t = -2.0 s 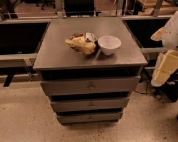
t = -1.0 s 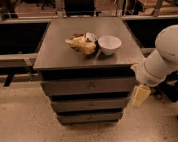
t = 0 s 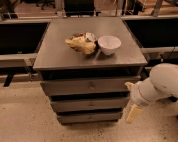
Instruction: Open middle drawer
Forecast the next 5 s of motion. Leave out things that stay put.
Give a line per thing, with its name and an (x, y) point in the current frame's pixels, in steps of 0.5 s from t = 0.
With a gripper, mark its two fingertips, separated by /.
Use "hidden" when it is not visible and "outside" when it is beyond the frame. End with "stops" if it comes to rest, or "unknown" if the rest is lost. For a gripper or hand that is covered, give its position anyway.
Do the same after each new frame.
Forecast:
robot gripper: (125, 83)/(128, 122) (124, 83)/(126, 122) (121, 92)/(125, 128) (117, 98)/(121, 133) (115, 100)/(118, 134) (114, 99)/(118, 132) (112, 98)/(116, 129) (109, 97)/(112, 125) (108, 96)/(110, 119) (108, 95)/(108, 111) (107, 97)/(108, 102)

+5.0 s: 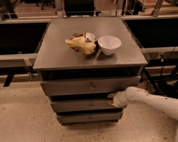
robot gripper: (107, 97)/(108, 102) (108, 102)/(108, 105) (107, 102)/(108, 109) (108, 99)/(109, 114) (109, 92)/(111, 119) (108, 92)/(111, 118) (108, 92)/(111, 118) (108, 94)/(110, 112) (108, 96)/(108, 105) (108, 97)/(109, 110) (108, 95)/(112, 115)

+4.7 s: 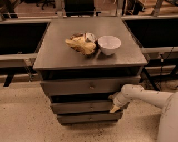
robot gripper: (108, 97)/(110, 112) (109, 94)/(112, 117) (108, 95)/(112, 117) (108, 101)/(110, 115) (110, 109)/(110, 113) (109, 105)/(113, 118) (108, 101)/(115, 122) (108, 98)/(117, 125) (108, 99)/(116, 123) (109, 100)/(114, 121) (109, 102)/(112, 118)

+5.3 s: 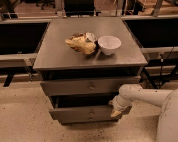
gray drawer with knob: (90, 108) (90, 109) (90, 109) (90, 109) (90, 109) (91, 109) (91, 111) (91, 113) stops
robot gripper: (109, 103)/(111, 116) (109, 105)/(113, 121) (108, 103)/(115, 123) (107, 100)/(116, 124) (107, 102)/(114, 124) (107, 105)/(111, 120) (107, 111)/(109, 117) (107, 114)/(110, 125) (106, 112)/(114, 132) (105, 110)/(117, 136) (107, 114)/(117, 136)

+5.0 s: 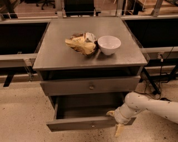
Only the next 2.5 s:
gray drawer with knob: (91, 113) (91, 113) (91, 115) (91, 117) stops
robot gripper: (107, 114)/(117, 136) (106, 116)/(111, 132) (107, 120)/(110, 130) (107, 124)/(109, 130) stops

